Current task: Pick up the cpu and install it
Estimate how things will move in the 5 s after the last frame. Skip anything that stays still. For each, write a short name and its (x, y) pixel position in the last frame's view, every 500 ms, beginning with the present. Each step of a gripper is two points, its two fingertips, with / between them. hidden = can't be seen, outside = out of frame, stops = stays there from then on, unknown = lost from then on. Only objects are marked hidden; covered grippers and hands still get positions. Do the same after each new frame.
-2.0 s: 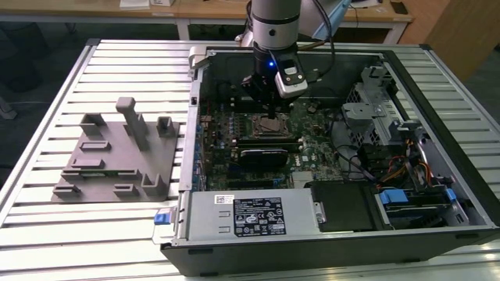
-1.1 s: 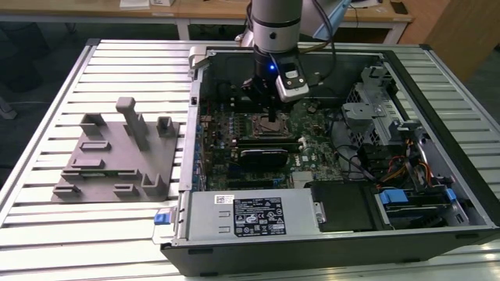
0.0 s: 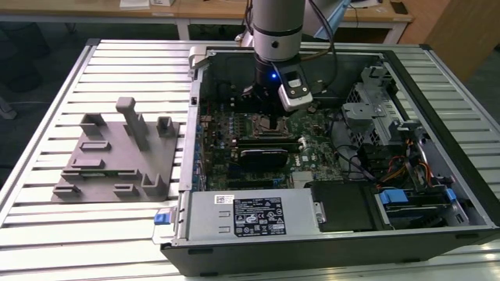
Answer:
gripper: (272, 130)/(272, 130) (272, 131)/(272, 131) (271, 133)/(271, 133) (268, 135)/(267, 135) (267, 135)/(267, 135) (263, 136)/(263, 136) (263, 136)/(262, 136) (263, 137)/(262, 137) (260, 138)/(260, 138) (258, 138)/(258, 138) (256, 137)/(256, 137)

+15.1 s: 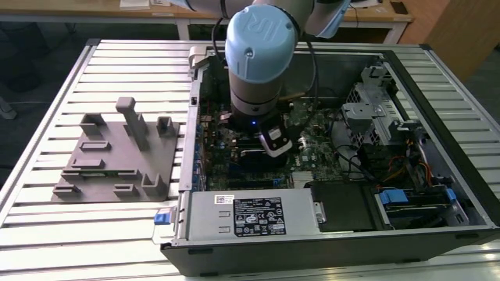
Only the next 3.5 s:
gripper: (250, 137)/(250, 137) (250, 134)/(250, 134) (251, 133)/(251, 133) (252, 135)/(252, 135) (258, 134)/(258, 134) (262, 131)/(262, 131) (265, 128)/(264, 128) (267, 126)/(267, 126)

